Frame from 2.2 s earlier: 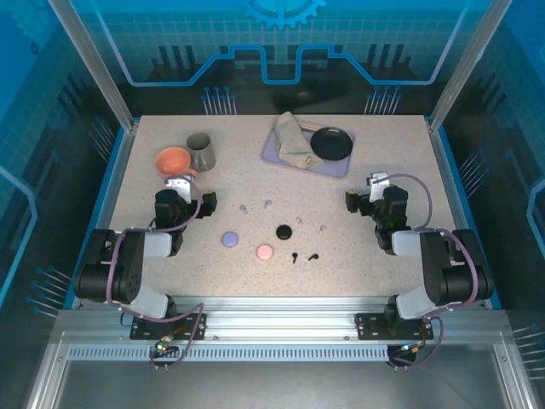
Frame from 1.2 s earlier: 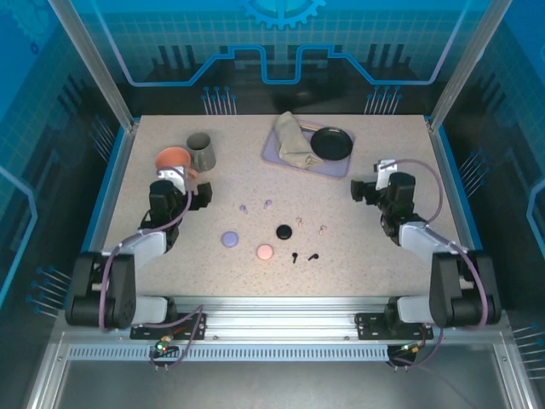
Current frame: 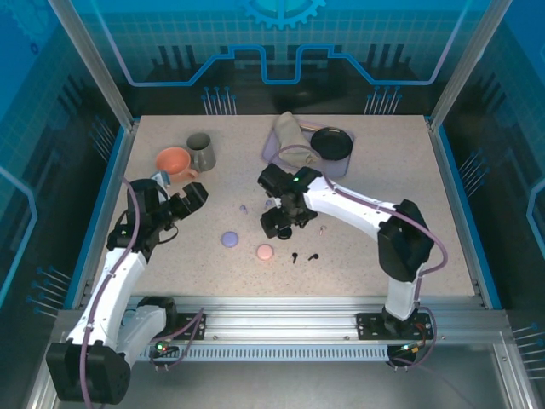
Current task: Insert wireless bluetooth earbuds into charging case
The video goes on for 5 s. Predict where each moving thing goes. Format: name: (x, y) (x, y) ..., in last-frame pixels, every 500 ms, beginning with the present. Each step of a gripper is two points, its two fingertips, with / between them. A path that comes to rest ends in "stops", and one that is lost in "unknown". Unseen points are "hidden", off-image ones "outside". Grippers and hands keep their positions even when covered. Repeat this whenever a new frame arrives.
black charging case: (284, 232) (284, 232) (284, 232) (284, 232) (284, 232) (284, 232) (283, 230) (285, 219) (288, 202) (286, 200) (283, 197)
robot's left gripper: (179, 204)/(203, 191) (175, 205)/(200, 193) (176, 206)/(201, 193) (175, 206)/(200, 193) (175, 206)/(200, 193) (175, 206)/(200, 193) (187, 207)/(210, 196) (219, 203)/(234, 194) (251, 188)/(263, 184) (271, 190)/(282, 188) (282, 197)/(291, 196)
robot's right gripper: (274, 229)/(302, 219) (274, 237)/(298, 228) (276, 235)/(298, 228) (276, 235)/(295, 228) (276, 236)/(293, 230) (278, 236)/(291, 231) (281, 235)/(293, 229) (287, 220)/(297, 211) (289, 205)/(296, 191) (288, 204)/(295, 189) (286, 202)/(293, 187)

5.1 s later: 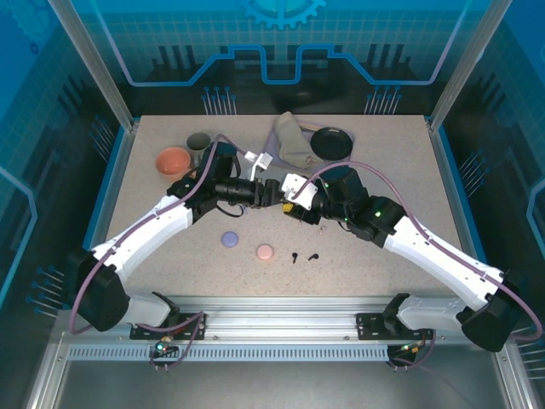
black charging case: (283, 197) (285, 191) (287, 187) (291, 201) (292, 204) stops
robot's left gripper: (284, 198)/(292, 198) (289, 198)/(291, 199) (284, 187)/(286, 189) (288, 199)/(288, 204) (290, 202)/(290, 208) (290, 201)/(290, 210) (290, 199)/(291, 214) (290, 202)/(291, 212) (290, 203)/(291, 211) (291, 204)/(291, 211) (296, 208)/(296, 215)
robot's right gripper: (286, 202)/(293, 187) (285, 205)/(295, 185) (305, 203)/(321, 173) (308, 219)/(309, 182) (299, 212)/(298, 192) (296, 208)/(295, 199) (295, 207)/(295, 200) (294, 207)/(294, 200) (293, 207)/(293, 200) (298, 216)/(298, 190) (300, 220)/(306, 182)

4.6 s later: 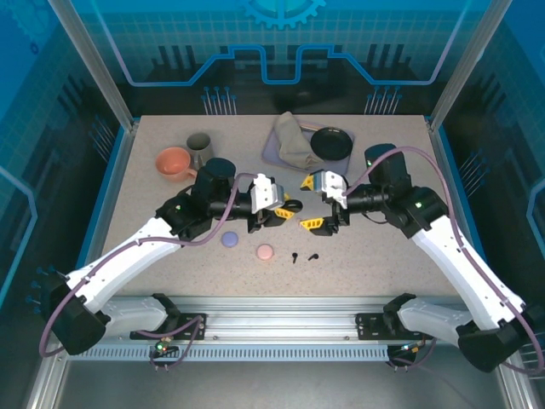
black charging case: (291, 206) (293, 208) (294, 208) (294, 206) (292, 207) (284, 209) (272, 212) (264, 219) (260, 222) stops
robot's left gripper: (292, 205)/(293, 212) (296, 208)/(296, 215) (295, 208)/(296, 215) (294, 207)/(295, 213) (293, 209)/(294, 216) (284, 211)/(286, 217) (271, 215)/(273, 221) (261, 222)/(263, 229) stops
robot's right gripper: (301, 220)/(303, 188) (299, 218)/(306, 180) (297, 211)/(305, 177) (297, 204)/(305, 172) (304, 199)/(316, 165) (330, 187)/(358, 176) (319, 225)/(333, 230) (294, 247)/(308, 249) (290, 254)/(303, 254) stops

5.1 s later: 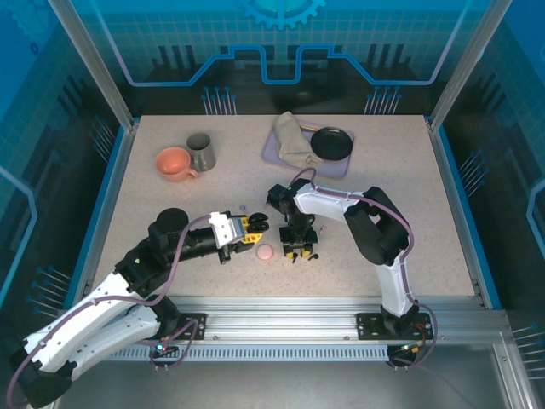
black charging case: (258, 223) (258, 224) (258, 224) (258, 224) (258, 224) (258, 224) (259, 223) (259, 221) (261, 220) (264, 219) (270, 218)
black earbud: (295, 257) (294, 257) (294, 257) (294, 257) (293, 257) (292, 258) (293, 252) (294, 246) (295, 238) (296, 228) (300, 216)
robot's left gripper: (258, 225)/(260, 232) (258, 225)/(260, 232) (258, 226)/(260, 233) (258, 226)/(260, 233) (258, 226)/(260, 233) (258, 226)/(260, 233) (258, 224)/(260, 231) (258, 224)/(260, 230) (262, 222)/(265, 228) (264, 222)/(267, 228) (271, 221)/(274, 226)
robot's right gripper: (293, 256)/(303, 256) (291, 256)/(300, 256) (289, 256)/(298, 256) (290, 256)/(298, 256) (291, 256)/(297, 256) (291, 256)/(296, 256) (291, 256)/(295, 255) (290, 247)/(293, 246) (295, 231)/(299, 230) (296, 229)/(299, 228) (300, 208)/(303, 206)

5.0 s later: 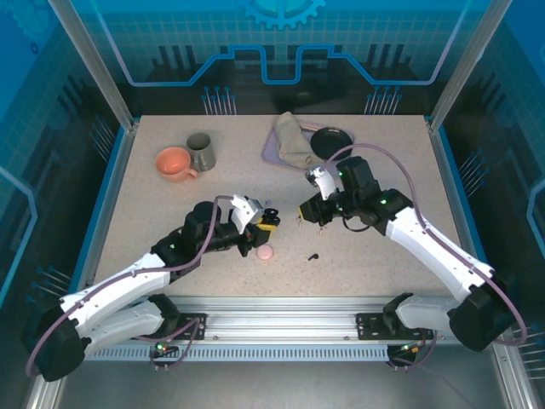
black charging case: (270, 218) (278, 214) (283, 211) (283, 211) (283, 212) (283, 212) (283, 212) (282, 210) (275, 208) (272, 213) (270, 215)
black earbud: (300, 216) (294, 211) (284, 210) (280, 209) (281, 210) (280, 211) hidden hidden hidden hidden hidden
robot's left gripper: (271, 221)/(274, 226) (280, 218)/(283, 223) (285, 214)/(287, 220) (286, 215)/(287, 221) (286, 216)/(287, 222) (285, 217)/(287, 223) (285, 216)/(287, 222) (284, 214)/(286, 220) (275, 210)/(277, 216) (273, 214)/(275, 221) (271, 216)/(273, 223)
robot's right gripper: (300, 208)/(303, 206) (297, 196)/(299, 193) (287, 206)/(288, 203) (283, 206)/(285, 203) (284, 209)/(285, 206) (282, 212)/(284, 207) (280, 211)/(284, 203) (314, 181)/(326, 173) (325, 205)/(341, 214) (330, 236)/(340, 253) (319, 242)/(329, 259)

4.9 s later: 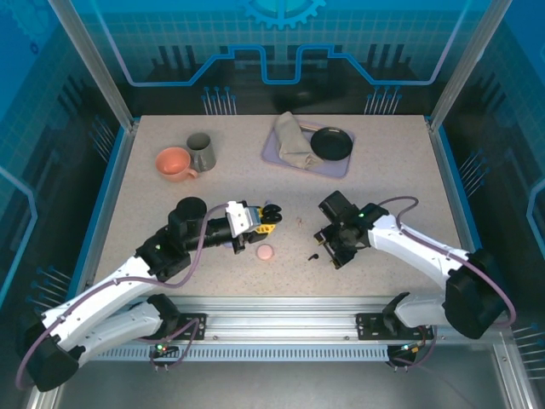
black charging case: (271, 215) (269, 216) (268, 217) (268, 217) (269, 218) (269, 218) (270, 217) (278, 213) (287, 210) (295, 206) (303, 203)
black earbud: (313, 256) (313, 256) (313, 256) (313, 256) (313, 256) (313, 256) (321, 246) hidden hidden hidden hidden
robot's left gripper: (271, 216)/(273, 223) (269, 218)/(271, 225) (269, 218)/(271, 225) (269, 219)/(271, 226) (269, 220)/(271, 226) (269, 220)/(271, 227) (270, 219)/(272, 226) (280, 216)/(282, 222) (298, 209)/(300, 215) (304, 206)/(307, 212) (305, 206)/(307, 211)
robot's right gripper: (322, 243)/(332, 260) (313, 246)/(319, 260) (312, 251)/(318, 262) (314, 253)/(318, 262) (314, 253)/(319, 261) (315, 253)/(318, 258) (324, 243)/(327, 248) (334, 209)/(338, 213) (325, 187)/(330, 191) (316, 193)/(320, 196) (312, 193)/(317, 195)

